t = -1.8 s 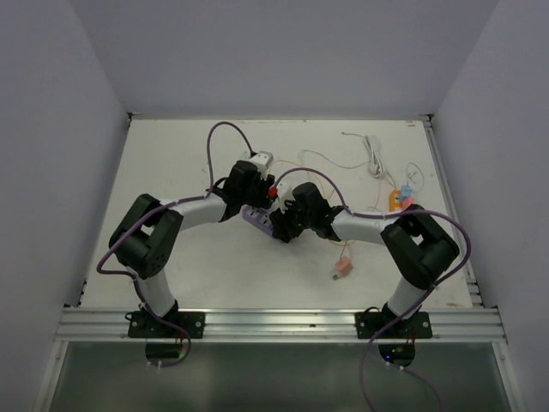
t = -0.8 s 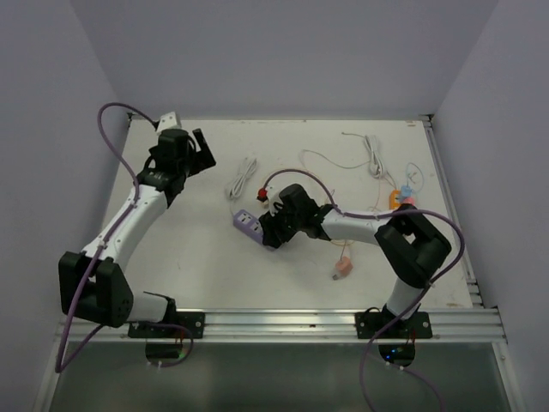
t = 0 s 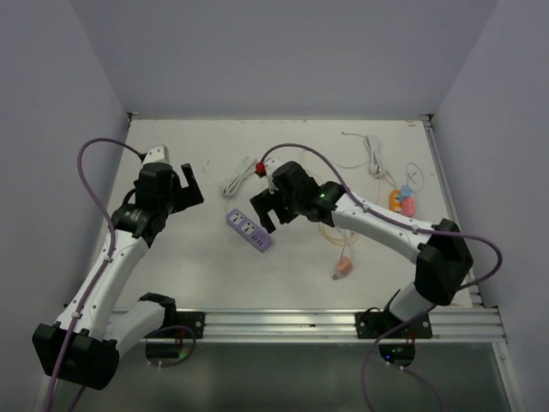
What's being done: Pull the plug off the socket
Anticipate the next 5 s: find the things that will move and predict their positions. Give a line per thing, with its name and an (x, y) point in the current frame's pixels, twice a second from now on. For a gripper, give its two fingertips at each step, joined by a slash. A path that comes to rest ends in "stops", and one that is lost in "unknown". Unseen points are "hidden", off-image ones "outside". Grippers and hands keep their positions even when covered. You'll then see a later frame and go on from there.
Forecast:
salmon charger plug: (344, 266) (344, 266) (346, 265) (340, 258) (315, 240) (273, 217) (255, 207) stops
robot's left gripper: (168, 200)/(199, 191) (170, 198)/(200, 191) (174, 200)/(204, 193) (176, 203)/(205, 197) (177, 204)/(206, 198) (174, 203)/(205, 197) (174, 201)/(204, 195) (180, 203)/(210, 197) (185, 208)/(214, 202) (187, 211)/(216, 205) (190, 212)/(218, 207)
robot's right gripper: (263, 223)/(286, 205) (330, 250)/(360, 240) (328, 256)/(355, 255) (332, 252)/(345, 253) (289, 225)/(290, 225) (233, 198)/(234, 198) (239, 200)/(260, 190) (313, 189)/(341, 182) (396, 198)/(421, 209) (394, 217)/(414, 231) (389, 218)/(406, 227)

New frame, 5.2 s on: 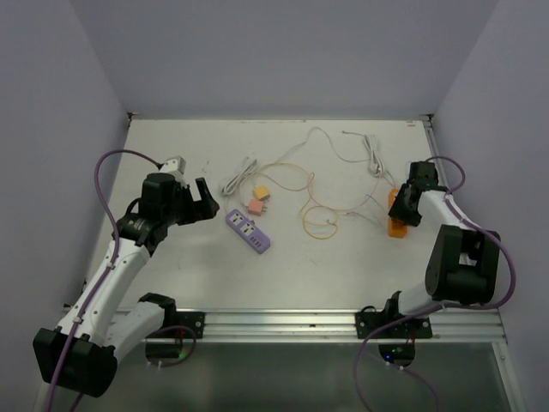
orange power strip: (397, 213) (362, 212) (324, 216) (313, 217) stops
robot's left gripper: (190, 211)/(218, 206) (190, 211)/(218, 206) (190, 210)/(218, 205) (201, 207)/(228, 205) (256, 219)/(280, 228) (285, 221)/(306, 236) (290, 221)/(308, 235) (295, 222)/(311, 234) stops
robot's right gripper: (393, 218)/(402, 222) (362, 218)/(368, 219) (311, 226)/(318, 228) (288, 225)/(307, 226) (327, 204)/(351, 205) (333, 211)/(356, 211) (331, 208)/(354, 208) (329, 206)/(352, 208) (327, 205)/(349, 212) (323, 210)/(343, 219) (320, 212)/(339, 221)

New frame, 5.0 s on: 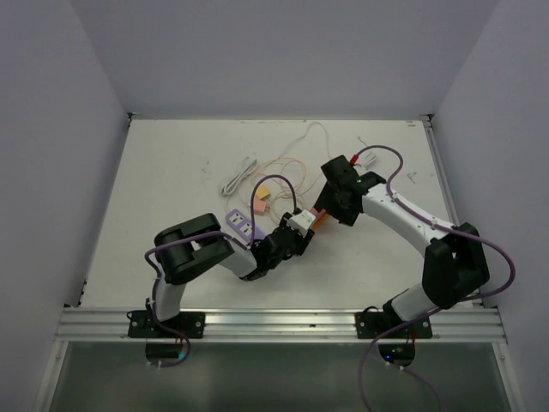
orange power strip: (315, 217) (315, 217) (315, 217) (316, 217) (318, 216) (321, 215) (325, 214) stops
pink square plug: (317, 209) (317, 209) (318, 209) (319, 209) (321, 208) (325, 207) (326, 202) (333, 205) (360, 231) (366, 240) (363, 241)
robot's left gripper: (299, 224)/(311, 233) (299, 224)/(311, 234) (299, 224)/(311, 234) (300, 224)/(312, 233) (303, 222)/(315, 231) (307, 223)/(319, 231) stops
robot's right gripper: (320, 210)/(339, 220) (316, 198)/(333, 208) (317, 209)/(325, 214) (318, 210)/(323, 213) (321, 209)/(325, 211) (325, 207)/(329, 210) (321, 195)/(325, 198) (332, 197)/(335, 200) (363, 229)/(368, 231) (365, 234)/(372, 236) (356, 212)/(372, 218)

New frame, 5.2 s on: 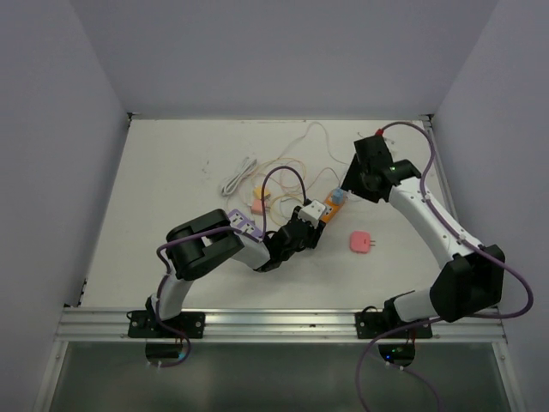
orange power strip: (327, 213) (327, 213) (327, 212) (327, 212) (327, 211) (326, 211) (325, 210) (323, 210) (321, 210) (315, 214) (314, 214)
blue charger plug: (339, 195) (339, 195) (338, 195) (338, 195) (338, 194) (344, 196) (356, 205) (373, 226) (375, 231) stops
robot's left gripper: (309, 220)/(321, 228) (309, 219)/(321, 228) (309, 219)/(321, 228) (309, 219)/(321, 228) (309, 219)/(322, 227) (309, 219)/(322, 227) (308, 219)/(321, 227) (306, 219)/(319, 227) (304, 220)/(317, 228) (294, 220)/(312, 230) (281, 198)/(310, 211)
robot's right gripper: (347, 188)/(363, 195) (333, 186)/(347, 193) (337, 192)/(343, 195) (336, 193)/(343, 196) (337, 191)/(344, 195) (339, 183)/(345, 187) (354, 197)/(361, 200) (371, 220)/(379, 223) (363, 223)/(385, 229) (360, 197)/(391, 208) (391, 167)/(427, 178)

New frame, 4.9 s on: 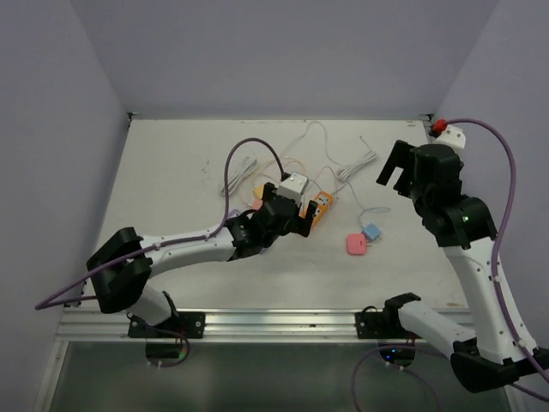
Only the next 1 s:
robot's left gripper: (283, 202)/(311, 214) (212, 155)/(251, 160) (116, 163)/(157, 154)
robot's right gripper: (387, 168)/(423, 180) (423, 173)/(465, 181) (452, 187)/(500, 195)

